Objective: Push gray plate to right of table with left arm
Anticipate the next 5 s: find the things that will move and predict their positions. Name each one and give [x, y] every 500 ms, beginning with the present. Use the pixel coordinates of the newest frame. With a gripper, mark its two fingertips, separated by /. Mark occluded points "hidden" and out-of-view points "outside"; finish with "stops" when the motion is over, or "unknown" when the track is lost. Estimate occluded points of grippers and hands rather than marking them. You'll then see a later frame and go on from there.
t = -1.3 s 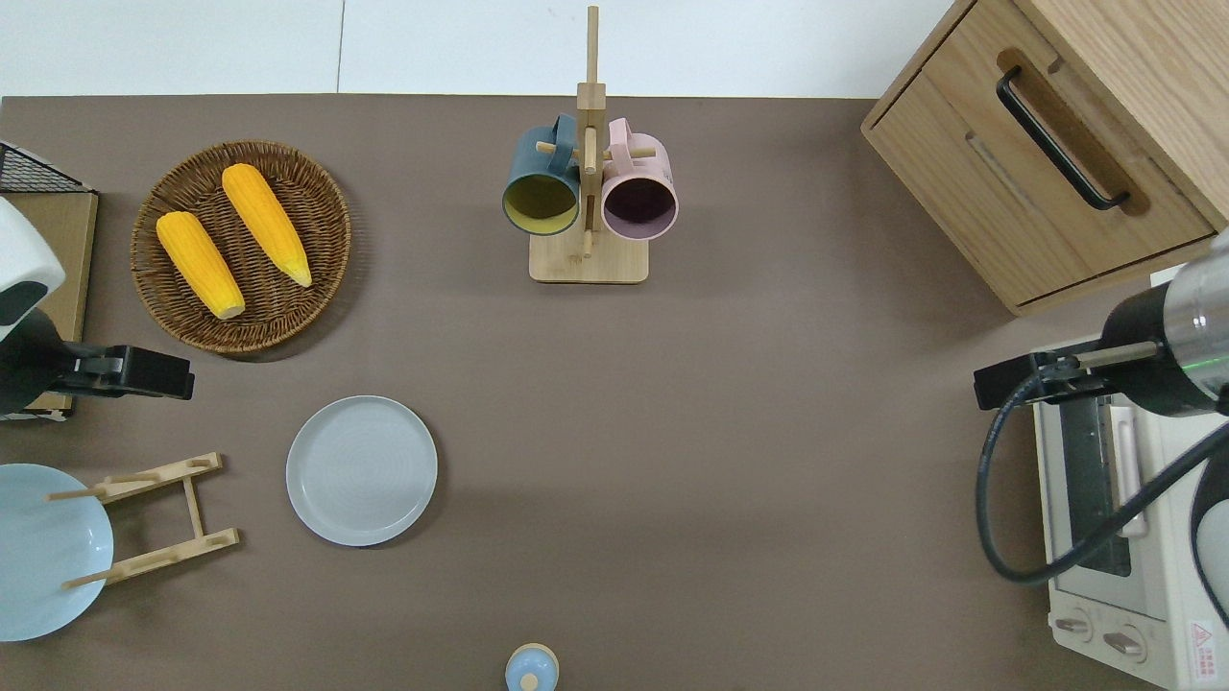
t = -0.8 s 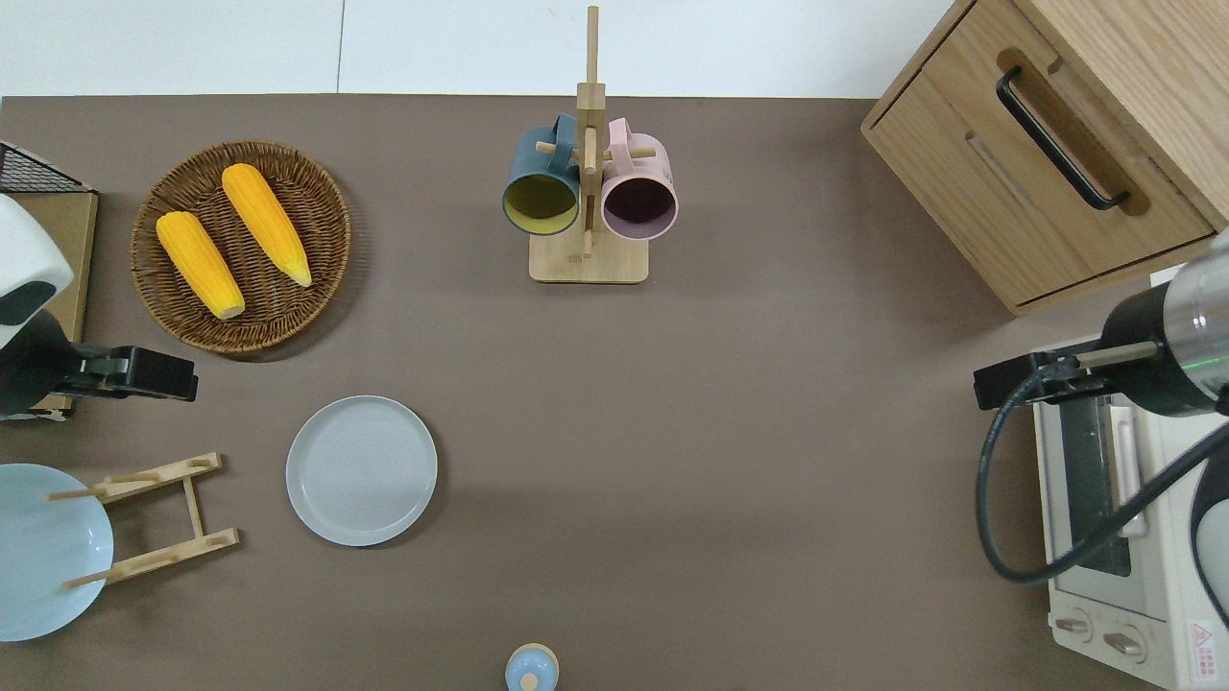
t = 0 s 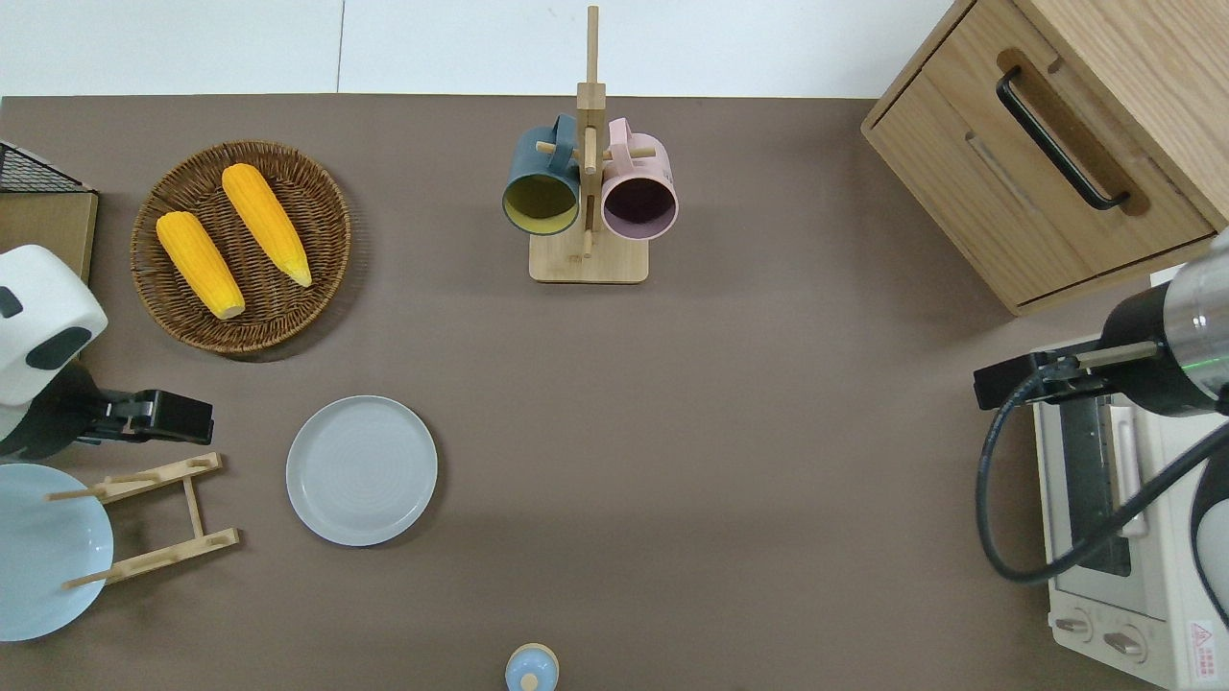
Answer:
gray plate: [361, 470] [361, 470] [361, 470] [361, 470] [361, 470] [365, 470] [383, 470] [448, 467] [566, 461] [684, 456] [743, 452]
robot's left gripper: [206, 430]/[102, 431] [217, 479]/[127, 480] [263, 490]/[184, 491] [298, 488]/[227, 492] [330, 480]/[263, 487] [327, 479]/[277, 484] [306, 478]/[303, 479] [393, 475]/[391, 476] [536, 467]/[533, 468] [655, 469]/[653, 470] [683, 470]/[672, 473]

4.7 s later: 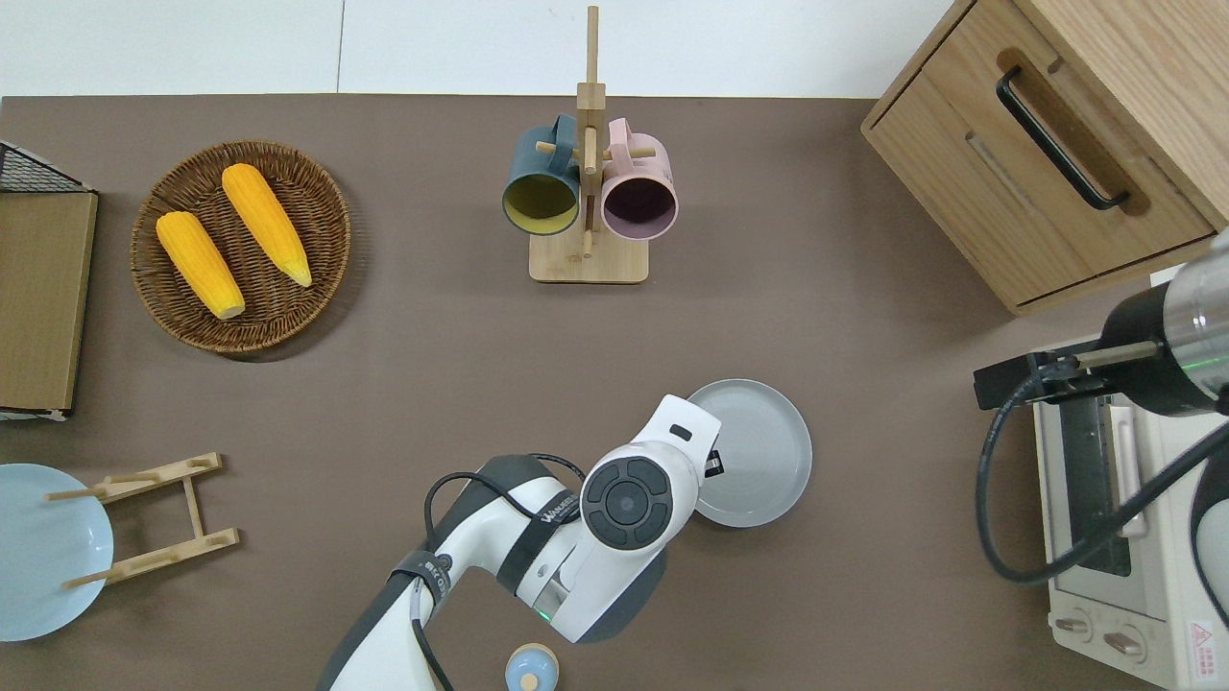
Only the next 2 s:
robot's left gripper: [676, 471]/[673, 472] [693, 464]/[657, 475] [668, 442]/[605, 457] [551, 430]/[476, 436] [390, 430]/[307, 429]

